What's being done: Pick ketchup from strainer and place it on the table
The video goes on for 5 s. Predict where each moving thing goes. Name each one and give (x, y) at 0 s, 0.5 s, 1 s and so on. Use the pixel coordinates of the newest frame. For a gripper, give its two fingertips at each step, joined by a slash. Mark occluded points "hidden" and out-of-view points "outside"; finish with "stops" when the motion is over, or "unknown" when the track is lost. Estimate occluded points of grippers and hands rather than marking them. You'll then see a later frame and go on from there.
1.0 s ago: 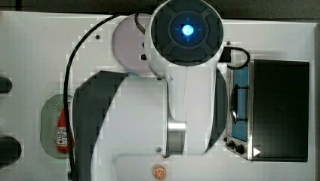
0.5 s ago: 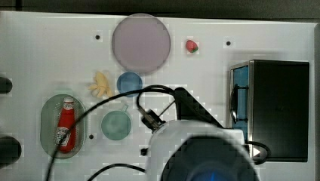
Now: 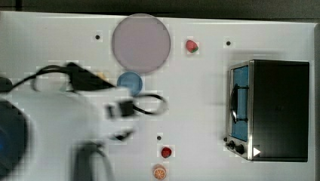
red ketchup bottle: hidden (66, 127) (66, 127) (66, 127) (66, 127) (66, 126) (67, 124) (56, 112) (112, 89) (180, 97) hidden
gripper: (125, 122)/(92, 102) (72, 129)/(45, 124) (52, 125)/(25, 125) (65, 121)/(41, 120) (77, 132)/(56, 130) (74, 129)/(59, 127) (74, 131)/(58, 128) (60, 121)/(41, 116) (116, 97)/(98, 91) (193, 103)/(179, 94) (192, 108)/(179, 100)

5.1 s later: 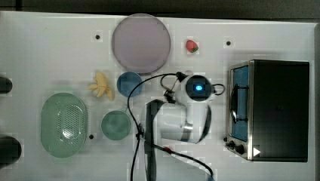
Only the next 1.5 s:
gripper: (187, 108)/(173, 101) (175, 115)/(159, 109) (182, 109)/(162, 100) (193, 85)/(166, 68)

